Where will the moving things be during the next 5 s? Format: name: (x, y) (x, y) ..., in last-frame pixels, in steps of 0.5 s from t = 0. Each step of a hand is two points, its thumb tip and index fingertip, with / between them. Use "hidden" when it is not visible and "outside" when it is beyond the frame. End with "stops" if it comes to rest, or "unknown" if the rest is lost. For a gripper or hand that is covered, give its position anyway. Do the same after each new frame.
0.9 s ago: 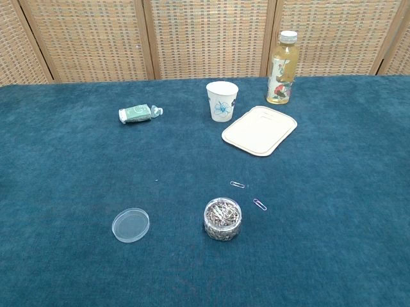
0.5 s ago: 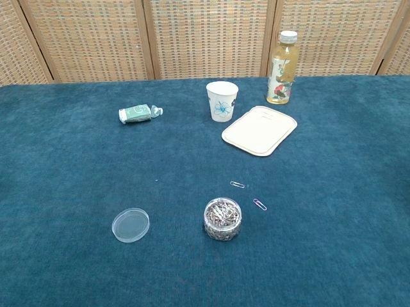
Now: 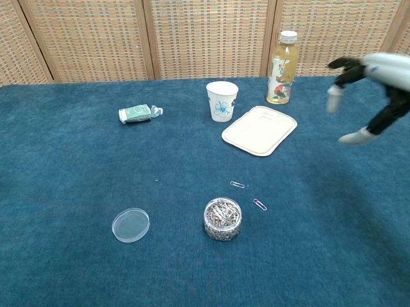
pale pink paper clip: (238, 185) (238, 185) (238, 185) (238, 185) (238, 185) (238, 185) (239, 186) (237, 176) (233, 185) (216, 207) (211, 205)
robot hand: (341, 140)/(331, 111) (266, 163)/(264, 152) (249, 178)/(247, 167) (238, 185)/(237, 174) (235, 187)/(235, 178) (236, 189)/(237, 183) (236, 188)/(239, 184) (234, 179)/(237, 175) (230, 188)/(233, 183) (213, 209)/(217, 205) (210, 209)/(210, 202)

